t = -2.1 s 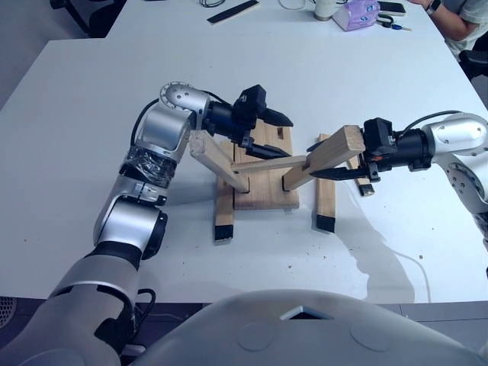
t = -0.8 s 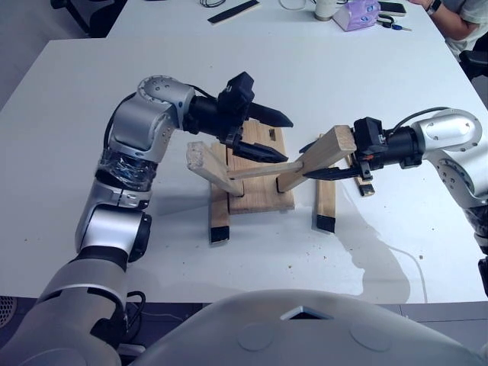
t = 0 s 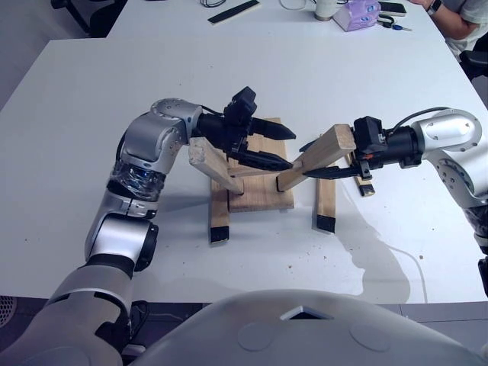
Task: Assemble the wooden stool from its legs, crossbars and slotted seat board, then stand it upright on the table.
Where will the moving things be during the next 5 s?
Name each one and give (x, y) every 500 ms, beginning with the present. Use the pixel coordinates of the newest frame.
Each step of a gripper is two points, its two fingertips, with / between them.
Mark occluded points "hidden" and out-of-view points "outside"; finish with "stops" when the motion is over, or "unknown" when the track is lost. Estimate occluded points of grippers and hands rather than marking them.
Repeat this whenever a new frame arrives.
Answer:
wooden stool seat with two legs and crossbar: (265, 163) (265, 163) (267, 163) (270, 162) (270, 160) (272, 160) (275, 164) (278, 163) (279, 164) (285, 159) (293, 154)
slotted wooden leg with black tip: (219, 191) (219, 191) (220, 190) (223, 190) (223, 190) (223, 190) (223, 190) (223, 190) (208, 175) (203, 170) (202, 169)
slotted wooden leg with black tip: (326, 182) (326, 182) (327, 183) (329, 183) (329, 183) (329, 183) (329, 183) (329, 183) (346, 181) (355, 181) (362, 182)
short wooden crossbar with black ends: (358, 170) (358, 170) (360, 171) (363, 172) (363, 172) (363, 172) (363, 172) (363, 172) (364, 172) (368, 171) (372, 170)
left gripper: (297, 136)/(294, 166) (287, 58)/(290, 90) (249, 67)/(254, 102) (221, 151)/(223, 187) (246, 150)/(249, 185) (248, 152)/(253, 187) (245, 155)/(252, 195) (237, 165)/(243, 206) (213, 152)/(221, 191) (233, 155)/(242, 194) (265, 164)/(273, 204)
right gripper: (298, 150)/(302, 174) (298, 151)/(301, 174) (301, 151)/(303, 174) (304, 151)/(306, 174) (303, 148)/(307, 171) (303, 151)/(307, 175) (301, 162)/(305, 190) (309, 161)/(311, 186) (337, 163)/(334, 187) (339, 168)/(334, 193) (332, 173)/(328, 199)

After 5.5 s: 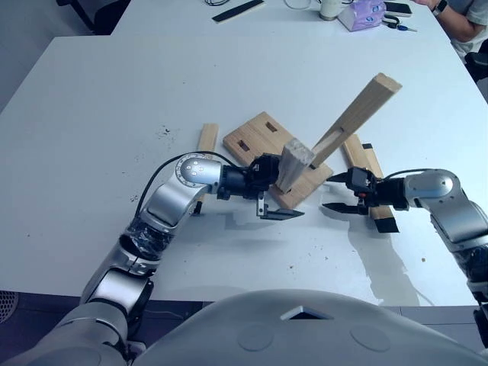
wooden stool seat with two legs and crossbar: (300, 148) (300, 136) (299, 136) (303, 130) (306, 124) (301, 123) (293, 125) (286, 131) (280, 140) (272, 144) (268, 146)
left gripper: (297, 172)/(305, 213) (284, 127)/(290, 171) (259, 93)/(265, 134) (250, 91)/(253, 131) (259, 115)/(261, 155) (277, 146)/(286, 186) (258, 127)/(264, 167) (245, 121)/(249, 161) (238, 132)/(244, 172) (229, 141)/(234, 181) (201, 89)/(218, 123)
right gripper: (326, 179)/(322, 205) (326, 165)/(319, 188) (296, 195)/(291, 221) (295, 187)/(287, 212) (309, 162)/(297, 184) (319, 147)/(307, 168) (321, 142)/(308, 163) (321, 142)/(309, 164) (317, 149)/(306, 171) (311, 152)/(300, 174) (309, 153)/(297, 175)

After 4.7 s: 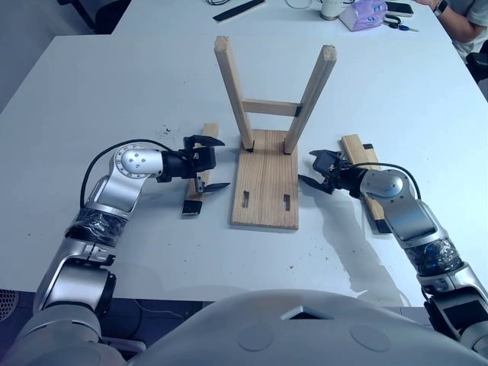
slotted wooden leg with black tip: (369, 183) (369, 183) (369, 183) (369, 183) (369, 183) (369, 183) (366, 184) (357, 184) stops
short wooden crossbar with black ends: (376, 169) (376, 169) (376, 169) (376, 169) (376, 169) (376, 169) (376, 169) (375, 169) (366, 130) (351, 64) (300, 118)
left gripper: (225, 144)/(230, 184) (185, 52)/(210, 82) outside outside (236, 0)/(267, 0) (209, 47)/(240, 58) (191, 88)/(222, 107) (195, 96)/(224, 113) (217, 92)/(242, 114) (259, 85)/(275, 117) (300, 98)/(311, 136)
right gripper: (309, 153)/(297, 175) (309, 153)/(297, 175) (307, 151)/(295, 173) (306, 152)/(294, 174) (305, 154)/(293, 175) (365, 159)/(342, 176) (407, 165)/(376, 178) (388, 172)/(366, 180) (378, 144)/(362, 150) (371, 93)/(356, 105) (322, 131)/(316, 149)

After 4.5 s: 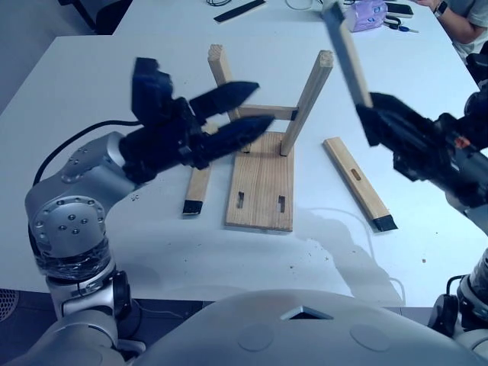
slotted wooden leg with black tip: (201, 169) (201, 169) (201, 169) (201, 169) (201, 169) (201, 170) (201, 172) (202, 176) (203, 180) stops
short wooden crossbar with black ends: (351, 64) (300, 118) (291, 132) (216, 105) (196, 122) (192, 138) (191, 148) (193, 151) (195, 154) stops
left gripper: (259, 85)/(275, 117) (300, 98)/(311, 136) (302, 118)/(308, 140) (223, 94)/(229, 111) (202, 113)/(206, 128) (198, 130)/(201, 144) (196, 142)/(199, 155) (195, 149)/(202, 165) (194, 156)/(205, 174) (195, 133)/(208, 149) (196, 102)/(210, 115)
right gripper: (371, 93)/(356, 105) (322, 131)/(316, 149) (310, 143)/(303, 164) (308, 133)/(303, 151) (307, 135)/(300, 152) (303, 142)/(295, 159) (300, 149)/(291, 166) (298, 155)/(289, 172) (296, 160)/(287, 177) (294, 163)/(286, 181) (294, 166)/(286, 184)

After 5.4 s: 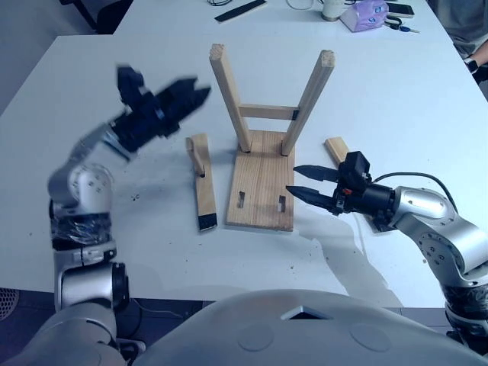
slotted wooden leg with black tip: (204, 181) (204, 181) (189, 172) (185, 172) (183, 172) (247, 128) (311, 84) (339, 89) (334, 122) (330, 122) (332, 150)
short wooden crossbar with black ends: (195, 157) (191, 158) (181, 149) (178, 148) (174, 146) (169, 93) (165, 40) (197, 56) (217, 89) (238, 85) (259, 129)
left gripper: (197, 78)/(211, 88) (236, 187)/(244, 213) (190, 201)/(197, 224) (172, 173)/(195, 189) (172, 171)/(191, 178) (204, 143)/(222, 170) (236, 115)/(252, 163) (259, 125)/(272, 164) (261, 142)/(273, 177) (252, 141)/(265, 176) (238, 157)/(247, 189)
right gripper: (293, 169)/(285, 187) (296, 172)/(287, 190) (294, 179)/(285, 197) (297, 185)/(289, 203) (299, 186)/(291, 204) (321, 142)/(309, 162) (343, 99)/(327, 120) (347, 105)/(319, 138) (312, 100)/(307, 139) (309, 93)/(307, 126) (313, 129)/(311, 157)

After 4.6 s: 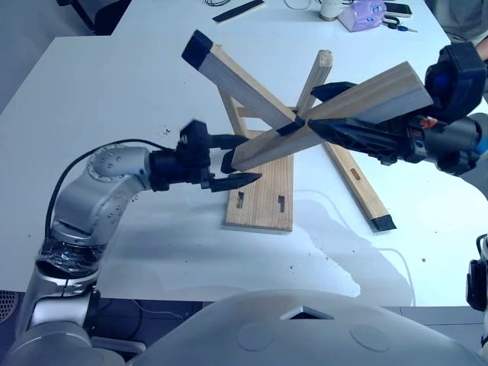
wooden stool seat with two legs and crossbar: (263, 149) (264, 148) (258, 142) (245, 134) (239, 130) (245, 126) (248, 124) stops
slotted wooden leg with black tip: (329, 120) (333, 158) (327, 172) (308, 156) (295, 150) (297, 148) (302, 141) (301, 141) (299, 138) stops
slotted wooden leg with black tip: (359, 184) (359, 184) (359, 184) (359, 184) (359, 184) (359, 184) (359, 184) (359, 184) (365, 168) (375, 92) (327, 28)
short wooden crossbar with black ends: (242, 82) (263, 141) (269, 174) (254, 168) (245, 163) (248, 158) (255, 153) (254, 153) (252, 148) stops
left gripper: (250, 140)/(263, 175) (234, 161)/(243, 193) (235, 181)/(242, 210) (251, 192)/(260, 220) (252, 192)/(260, 220) (249, 193)/(255, 222) (243, 193)/(251, 221) (237, 191)/(250, 217) (213, 160)/(232, 182) (208, 94)/(233, 132) (239, 25)/(261, 87)
right gripper: (310, 92)/(307, 123) (314, 138)/(313, 166) (307, 160)/(308, 186) (286, 149)/(290, 172) (281, 139)/(281, 163) (323, 117)/(309, 154) (379, 125)/(358, 149) (381, 190)/(358, 209) (393, 180)/(373, 192) (409, 112)/(384, 128) (390, 66)/(364, 96)

